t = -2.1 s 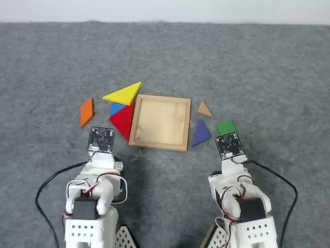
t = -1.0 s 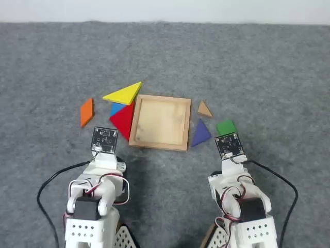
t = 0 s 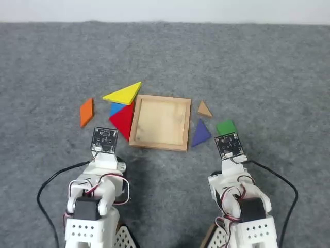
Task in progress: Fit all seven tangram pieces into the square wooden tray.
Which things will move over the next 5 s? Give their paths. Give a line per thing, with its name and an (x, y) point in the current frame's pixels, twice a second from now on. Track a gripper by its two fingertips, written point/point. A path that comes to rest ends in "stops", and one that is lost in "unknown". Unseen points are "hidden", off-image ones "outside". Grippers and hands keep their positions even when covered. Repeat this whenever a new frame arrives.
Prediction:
left gripper: (105, 154)/(116, 157) (105, 154)/(116, 157) (105, 154)/(116, 157) (105, 154)/(117, 157) (105, 154)/(117, 157) (102, 149)/(118, 152) (85, 114)/(111, 115) (81, 111)/(104, 112) (84, 107)/(106, 110) (96, 100)/(119, 107) (108, 95)/(131, 106)
right gripper: (216, 172)/(223, 170) (216, 172)/(223, 170) (216, 172)/(223, 170) (216, 172)/(223, 170) (216, 172)/(223, 170) (216, 172)/(223, 170) (213, 173)/(220, 171) (211, 172)/(218, 170) stops

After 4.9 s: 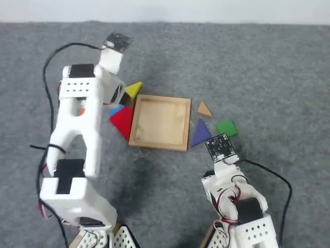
yellow large triangle: (124, 94) (124, 94) (126, 94) (122, 90) (118, 86) (116, 83) (123, 95) (140, 125) (144, 116) (138, 116) (141, 117)
left gripper: (107, 95)/(130, 105) (114, 92)/(135, 109) (121, 92)/(135, 105) (119, 89)/(130, 99) (117, 86)/(126, 93) (116, 84)/(123, 88) (121, 94)/(128, 95) (140, 123)/(146, 125) (142, 118)/(148, 119) (136, 118)/(142, 119) (139, 118)/(145, 119)

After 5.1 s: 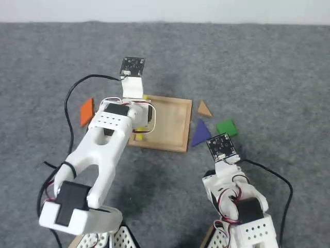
yellow large triangle: (142, 118) (141, 119) (146, 122) (152, 124) (156, 125) stops
left gripper: (140, 118)/(146, 119) (138, 120)/(145, 120) (143, 122)/(153, 124) (145, 122)/(162, 125) (146, 122)/(167, 126) (144, 124)/(158, 126) (160, 131)/(167, 133) (153, 129)/(160, 131) (160, 130)/(167, 132) (153, 122)/(160, 123) (153, 122)/(160, 123)

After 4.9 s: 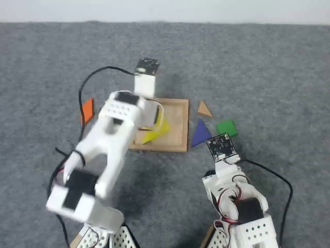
yellow large triangle: (156, 126) (156, 126) hidden hidden (142, 119) (142, 119) (142, 119) (143, 119) (145, 119) (138, 121) (134, 122)
red large triangle: hidden (120, 121) (119, 121) hidden (119, 120) (119, 120) (119, 120) (119, 120) (121, 120) (114, 122) (110, 123)
square wooden tray: (159, 124) (159, 124) (159, 123) (158, 122) (157, 122) (157, 122) (157, 122) (157, 122) (157, 122) (150, 122) (146, 123)
left gripper: (146, 117)/(153, 118) (164, 130)/(171, 132) (160, 127)/(167, 129) (151, 124)/(158, 126) (125, 123)/(135, 124) (106, 122)/(125, 121) (100, 120)/(127, 116) (96, 120)/(130, 112) (103, 119)/(137, 117) (97, 120)/(128, 121) (94, 122)/(122, 127)

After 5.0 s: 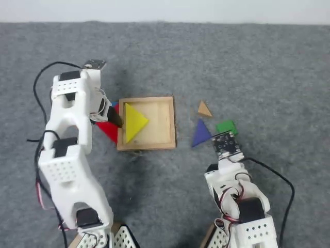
yellow large triangle: (134, 122) (134, 122) (134, 122) (132, 123) (129, 125) stops
red large triangle: (110, 123) (110, 123) (110, 123) (109, 123) (108, 123) (107, 123) (107, 123) (107, 123) (106, 122) (104, 120) (103, 118)
left gripper: (94, 122)/(122, 127) (104, 118)/(133, 120) (113, 113)/(144, 114) (116, 111)/(145, 112) (114, 112)/(139, 114) (111, 112)/(134, 115) (85, 116)/(107, 117) (89, 118)/(115, 127) (89, 117)/(114, 128) (89, 115)/(113, 128) (90, 113)/(112, 129)
right gripper: (211, 165)/(218, 163) (196, 156)/(203, 153) (181, 146)/(188, 143) (176, 141)/(182, 138) (178, 139)/(184, 136) stops

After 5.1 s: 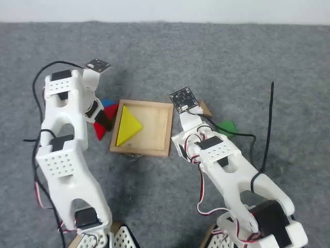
left gripper: (90, 113)/(111, 130) (91, 109)/(110, 123) (92, 106)/(110, 122) (94, 112)/(113, 130) (92, 115)/(113, 131) (92, 116)/(114, 128) (94, 116)/(114, 128) (94, 116)/(113, 127) (96, 117)/(108, 126) (97, 119)/(109, 128) (95, 120)/(119, 131)

